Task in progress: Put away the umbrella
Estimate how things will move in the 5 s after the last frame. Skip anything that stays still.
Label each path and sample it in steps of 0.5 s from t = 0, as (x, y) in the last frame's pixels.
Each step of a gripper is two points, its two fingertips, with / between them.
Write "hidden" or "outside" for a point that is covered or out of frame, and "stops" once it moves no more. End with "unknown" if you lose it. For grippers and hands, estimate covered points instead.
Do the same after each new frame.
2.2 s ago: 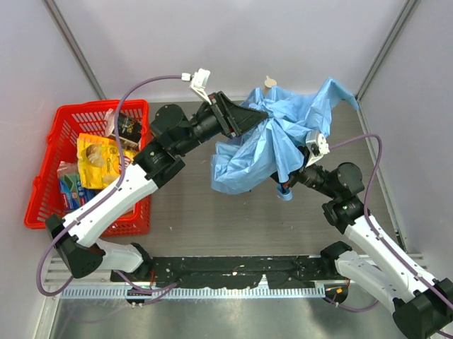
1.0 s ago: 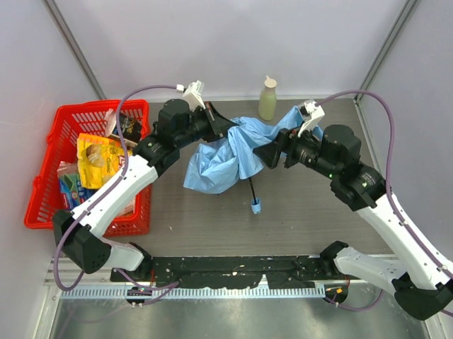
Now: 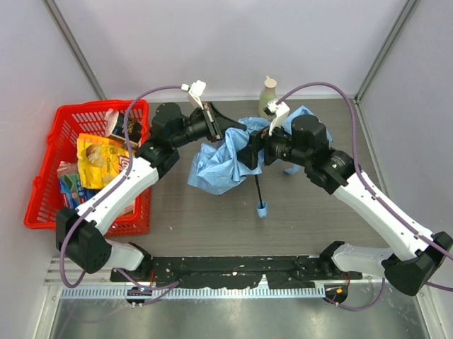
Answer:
light blue folding umbrella: (248, 151) (249, 147) (251, 148) (248, 150) (236, 159) (240, 156) (241, 153) (222, 162) (223, 157) (312, 99) (259, 145)
robot's left gripper: (246, 127)/(246, 127) (247, 126)/(247, 126) (241, 129)/(241, 129) (239, 130)/(239, 130) (231, 134)/(231, 134) (233, 133)/(234, 133) (240, 131)/(240, 131) (238, 137)/(238, 137) (234, 137)/(238, 142) (164, 120)/(182, 125) (170, 160)/(187, 160)
robot's right gripper: (236, 155)/(252, 144) (235, 151)/(252, 140) (244, 152)/(263, 141) (242, 151)/(262, 140) (234, 154)/(256, 142) (226, 151)/(249, 140) (227, 152)/(245, 139) (226, 157)/(229, 152) (230, 157)/(234, 152) (285, 100)/(293, 96) (246, 159)/(249, 153)

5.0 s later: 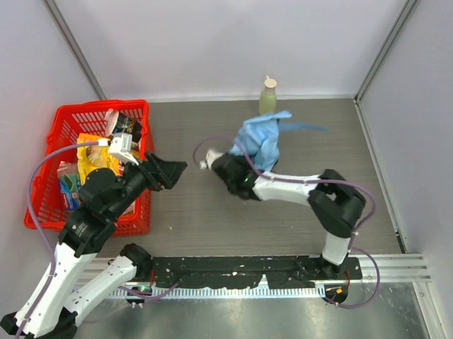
light blue folding umbrella: (258, 147) (256, 176) (252, 183) (252, 186) (254, 188) (258, 191) (256, 196) (256, 194) stops
robot's left gripper: (170, 161)/(186, 161) (179, 183)/(191, 181) (203, 200)/(215, 192) (213, 208)/(226, 189) (227, 202)/(235, 188) (231, 199)/(234, 193) (229, 201)/(233, 195) stops
robot's right gripper: (246, 161)/(248, 155) (234, 197)/(238, 191) (226, 202)/(229, 198) (227, 206)/(231, 202) (229, 206)/(232, 203) (230, 208)/(234, 203) (246, 184)/(264, 180) (286, 180)/(296, 191) (290, 177)/(290, 177) (280, 141)/(280, 141) (290, 147)/(291, 147)

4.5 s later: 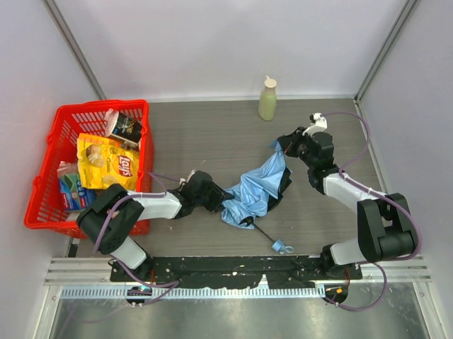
robot's right gripper: (279, 139)/(280, 139) (293, 147)/(294, 148) (310, 165)/(310, 165) (285, 146)/(293, 145) (297, 136)/(314, 144) (289, 155)/(292, 166) (289, 146)/(289, 148) (298, 127)/(299, 127) (299, 135)/(299, 136) (309, 129)/(313, 131) (264, 149)/(282, 149)

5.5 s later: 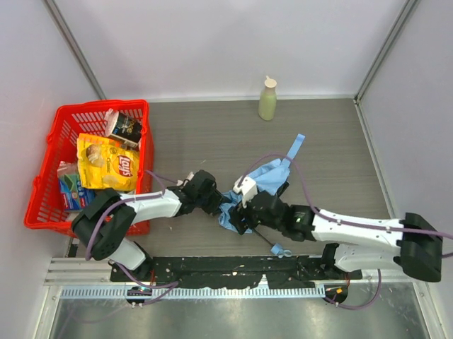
light blue folding umbrella: (258, 194) (257, 195) (256, 194) (252, 192) (250, 191) (249, 190) (250, 190) (250, 189) (252, 189) (255, 190) (256, 191)
robot's left gripper: (224, 207)/(229, 201) (224, 207)/(228, 201) (222, 205)/(226, 199) (212, 204)/(225, 187) (212, 208)/(225, 191) (212, 214)/(219, 209) (206, 213)/(220, 206) (217, 208)/(230, 192) (221, 203)/(231, 190) (226, 196)/(229, 193) (224, 200)/(227, 196)
robot's right gripper: (230, 220)/(244, 205) (232, 220)/(244, 207) (232, 213)/(239, 207) (230, 211)/(236, 205) (228, 208)/(233, 204) (231, 206)/(236, 203) (232, 207)/(237, 203) (233, 207)/(237, 203) (232, 207)/(237, 204) (231, 206)/(236, 203) (227, 219)/(242, 204)

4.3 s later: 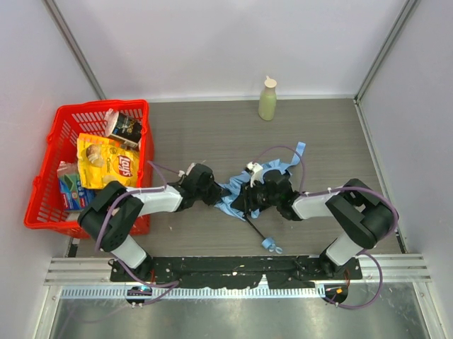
robot's left gripper: (227, 195)/(228, 194) (224, 199)/(227, 195) (222, 202)/(225, 198) (220, 200)/(223, 196) (209, 207)/(225, 190) (217, 204)/(231, 186) (224, 196)/(227, 193) (224, 199)/(227, 194) (224, 200)/(227, 195) (225, 200)/(228, 196) (221, 203)/(229, 193)
robot's right gripper: (231, 207)/(236, 204) (227, 217)/(243, 205) (226, 217)/(239, 202) (230, 207)/(232, 204) (226, 205)/(229, 203) (227, 203)/(229, 203) (227, 203)/(229, 202) (227, 195)/(241, 186) (221, 211)/(231, 196) (228, 206)/(236, 195) (228, 203)/(233, 199)

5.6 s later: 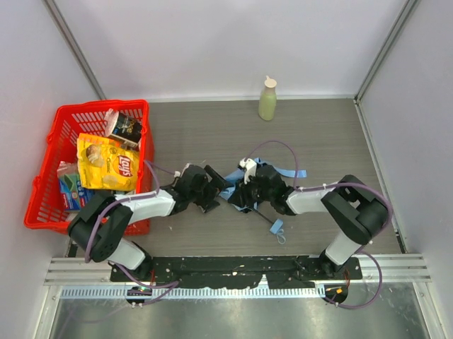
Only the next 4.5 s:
robot's left gripper: (218, 202)/(231, 184) (214, 187)/(227, 171) (216, 203)/(229, 185) (221, 192)/(232, 175) (227, 185)/(230, 180) (227, 186)/(232, 180) (226, 188)/(231, 181) (226, 189)/(231, 182) (223, 189)/(228, 183) (211, 200)/(226, 184)
robot's right gripper: (229, 201)/(233, 198) (228, 200)/(231, 198) (229, 199)/(232, 197) (230, 197)/(233, 195) (231, 196)/(234, 193) (227, 196)/(238, 190) (224, 203)/(239, 187) (230, 195)/(241, 184) (228, 195)/(235, 190) (222, 198)/(226, 195)

